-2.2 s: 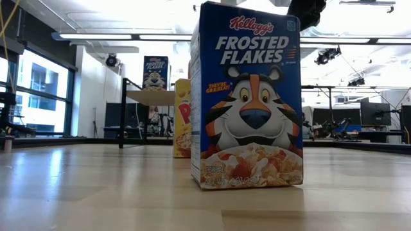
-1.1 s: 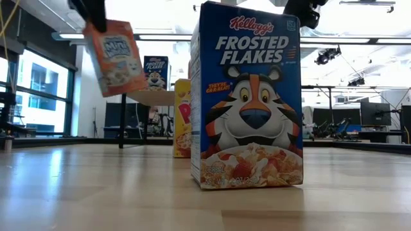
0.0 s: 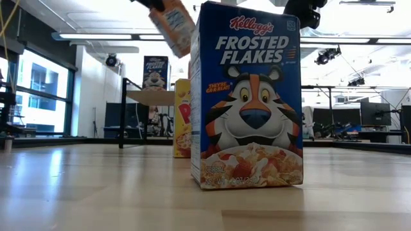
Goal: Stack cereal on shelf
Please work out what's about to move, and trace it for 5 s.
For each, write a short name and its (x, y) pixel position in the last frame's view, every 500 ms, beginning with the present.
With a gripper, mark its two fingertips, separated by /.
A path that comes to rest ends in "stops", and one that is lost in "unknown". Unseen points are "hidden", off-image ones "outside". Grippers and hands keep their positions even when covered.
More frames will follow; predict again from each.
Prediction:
orange cereal box: (175, 26) (195, 22) (201, 35) (201, 47) (202, 60) (201, 62) (200, 67) (200, 67) stops
robot's left gripper: (162, 16)/(163, 13) (179, 11)/(180, 11) (187, 24)/(188, 23) (191, 39)/(191, 39) (188, 45)/(188, 45) (188, 49)/(188, 48) (187, 54)/(187, 54) (187, 55)/(187, 54) (186, 60)/(186, 60) stops

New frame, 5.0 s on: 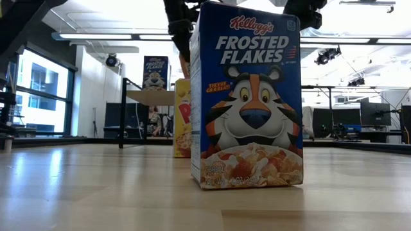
robot's left gripper: (188, 62)/(187, 62) (188, 62)/(188, 62) (186, 60)/(186, 61) (183, 41)/(185, 42) (190, 26)/(195, 23) (198, 45)/(206, 49) (208, 60)/(222, 63) (221, 65)/(234, 66) (224, 72)/(233, 72) (220, 70)/(228, 70) (215, 72)/(224, 72)

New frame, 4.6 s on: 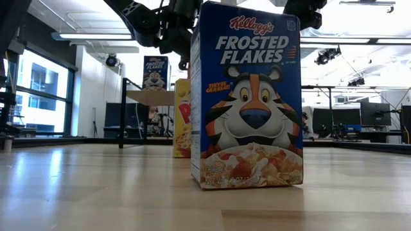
robot's left gripper: (219, 70)/(228, 70) (214, 72)/(223, 72) (206, 70)/(215, 71) (199, 75)/(208, 77) (196, 74)/(206, 76) (188, 49)/(197, 52) (163, 25)/(170, 27) (144, 25)/(149, 25) (133, 30)/(136, 29) (131, 32)/(135, 31) (130, 33)/(133, 32)
robot's right gripper: (279, 24)/(282, 36) (279, 24)/(282, 36) (279, 24)/(282, 36) (279, 24)/(282, 36) (279, 24)/(282, 36) (279, 24)/(282, 36) (279, 24)/(282, 36) (278, 24)/(281, 35) (278, 22)/(280, 34) (275, 10)/(275, 29) (276, 10)/(275, 31)

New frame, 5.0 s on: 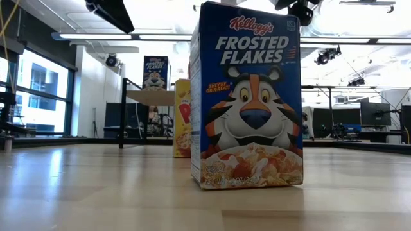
robot's left gripper: (130, 33)/(133, 32) (135, 18)/(139, 14) (136, 14)/(140, 10) stops
robot's right gripper: (276, 10)/(275, 31) outside/(260, 14) outside outside outside/(204, 19) (206, 51)/(197, 62) (201, 81)/(198, 83) (204, 92)/(200, 91) (206, 93)/(202, 92) (205, 93)/(202, 92) (209, 84)/(206, 85)

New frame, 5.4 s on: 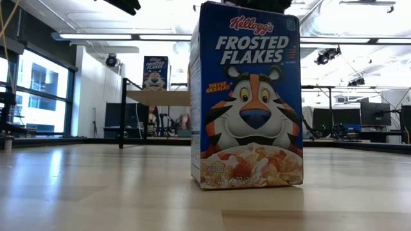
robot's right gripper: (222, 57)/(219, 59) (245, 35)/(244, 37) (258, 20)/(257, 23) (258, 38)/(257, 40) (257, 49)/(255, 51) (254, 53)/(253, 54) (254, 57)/(253, 58) (257, 58)/(257, 59) (257, 57)/(256, 59) (256, 53)/(255, 55) (262, 45)/(262, 47)

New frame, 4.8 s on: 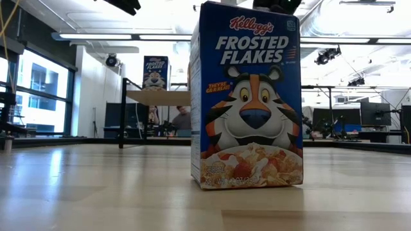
robot's left gripper: (136, 15)/(140, 10) (136, 15)/(139, 10) (137, 14)/(135, 8) (151, 11)/(150, 5) (170, 3)/outside outside outside stops
robot's right gripper: (259, 49)/(258, 51) (267, 37)/(267, 40) (283, 22)/(283, 26) (306, 7)/(307, 15) outside/(313, 5) outside/(325, 1) (339, 11)/(337, 26) (334, 19)/(331, 34) (319, 37)/(315, 54) (319, 64)/(312, 82) (323, 82)/(317, 94)

